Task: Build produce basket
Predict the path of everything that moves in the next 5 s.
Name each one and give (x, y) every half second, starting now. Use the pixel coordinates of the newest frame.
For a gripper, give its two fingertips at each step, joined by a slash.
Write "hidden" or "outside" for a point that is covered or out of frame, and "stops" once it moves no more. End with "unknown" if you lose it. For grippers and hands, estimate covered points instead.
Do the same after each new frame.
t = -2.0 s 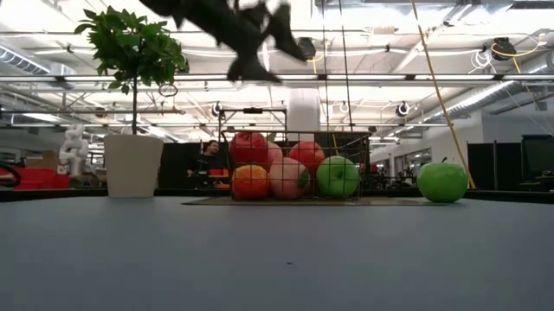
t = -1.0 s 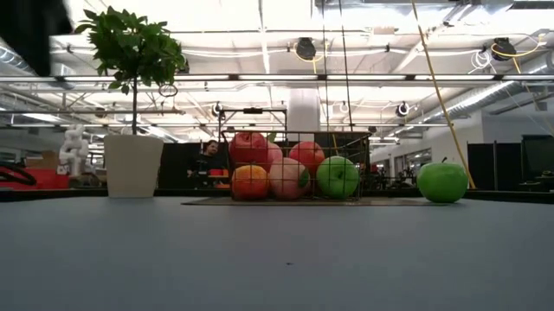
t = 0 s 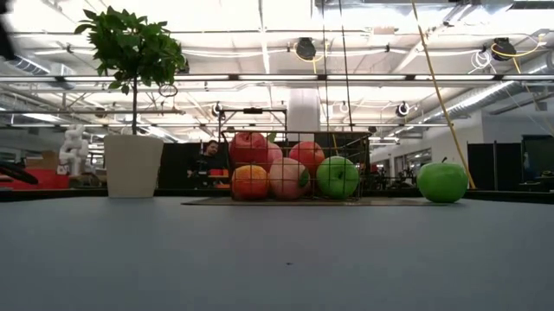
robot's left gripper: (4, 58)/outside (208, 76)/(225, 53) (155, 179)/(170, 170) (112, 191)/(135, 176) (85, 195)/(112, 186) outside outside outside outside outside outside

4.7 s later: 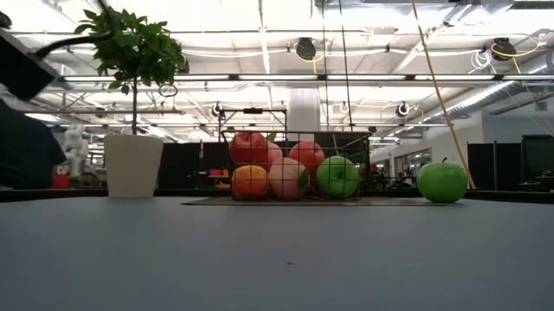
pink peach: hidden hidden hidden hidden hidden hidden hidden (2, 139) (138, 122) (275, 105) (283, 138)
robot's left gripper: outside outside outside outside outside outside outside outside (228, 91)/(247, 95) (284, 89)/(304, 88) (276, 127)/(302, 126)

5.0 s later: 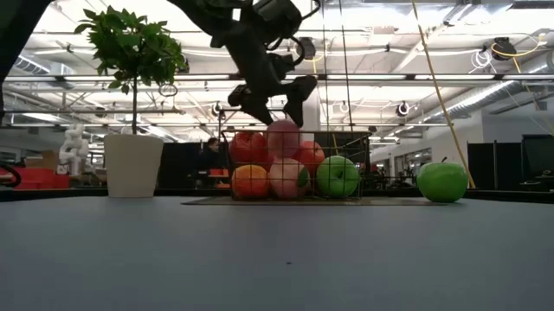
green apple: (442, 182) (442, 182) (442, 182) (442, 182) (442, 182) (442, 182) (442, 182) (440, 182) (438, 182) (426, 181) (416, 171)
robot's left gripper: (276, 127)/(302, 126) (294, 93)/(323, 86) (274, 10)/(293, 2) (206, 58)/(216, 59) (199, 77)/(205, 72) (214, 65)/(211, 55) (203, 55)/(195, 44) (204, 83)/(203, 74) (205, 94)/(205, 87) (208, 98)/(210, 92) (207, 98)/(211, 91)
robot's right gripper: outside outside outside outside (346, 42)/(353, 72) (388, 92)/(408, 95) (409, 142)/(433, 144) (428, 176)/(457, 176) (424, 178)/(447, 180) (416, 189)/(447, 194) (401, 164)/(427, 174)

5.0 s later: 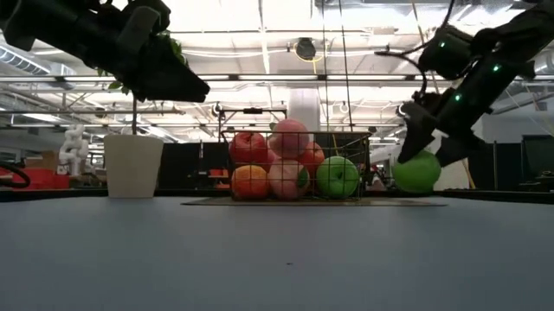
pink peach: (289, 138) (279, 138) stops
green apple: (416, 171) (380, 112) (346, 80) (314, 64) (314, 61) (313, 56) (313, 52) (316, 29) (312, 38) (308, 45) (304, 45)
wire basket of fruit: (296, 166) (288, 165) stops
robot's left gripper: (207, 98)/(211, 91) (208, 99)/(209, 83) (241, 62)/(240, 49) (295, 69)/(304, 70) (308, 52)/(308, 56) (314, 25)/(315, 16) (321, 13)/(316, 2) (320, 34)/(317, 16) (324, 24)/(318, 18) (307, 34)/(305, 45) (302, 29)/(306, 35)
robot's right gripper: (401, 164)/(427, 174) (375, 99)/(389, 124) (349, 43)/(346, 89) (310, 29)/(305, 85) (307, 30)/(299, 94) (304, 32)/(298, 96) (309, 7)/(297, 80) outside/(296, 64) outside/(295, 65) (305, 24)/(292, 83) (327, 15)/(303, 71)

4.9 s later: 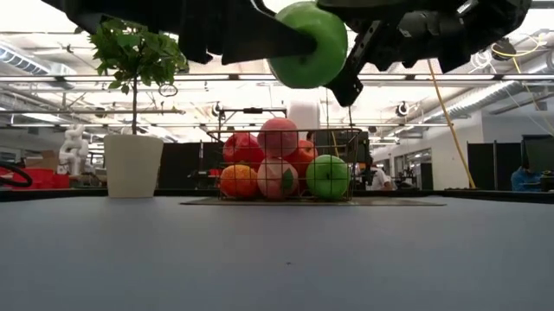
green apple: (307, 45) (293, 46) (292, 63) (315, 118) (329, 139) stops
robot's left gripper: (305, 45)/(306, 52) (279, 16)/(284, 17) (293, 55)/(307, 50) (312, 104)/(333, 103) (302, 120)/(327, 116) (272, 44)/(289, 39) (237, 47)/(241, 38) (194, 62)/(194, 57) (174, 64)/(174, 64) (164, 65)/(164, 65) (156, 76)/(156, 76)
robot's right gripper: outside/(300, 61) (351, 24)/(326, 73) outside outside outside outside/(324, 8) (354, 2)/(348, 19) (371, 23)/(370, 25) (395, 39)/(395, 39) (403, 57)/(403, 57) (424, 69)/(424, 69)

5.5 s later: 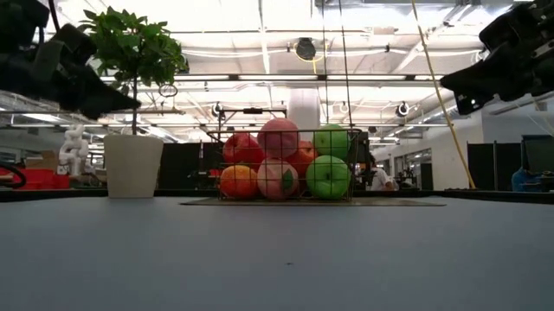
robot's left gripper: (142, 103)/(142, 103) (142, 106)/(141, 106) (144, 101)/(143, 100) (144, 101)/(143, 100) (144, 101)/(143, 100) (145, 98)/(144, 97) (148, 73)/(147, 70) (147, 99)/(147, 97) (148, 103)/(148, 102) stops
robot's right gripper: (443, 81)/(443, 81) (441, 77)/(441, 77) (437, 101)/(437, 101) (436, 104)/(436, 104) (436, 104)/(436, 104) (434, 93)/(434, 93) (439, 84)/(439, 84) (440, 86)/(440, 86) stops

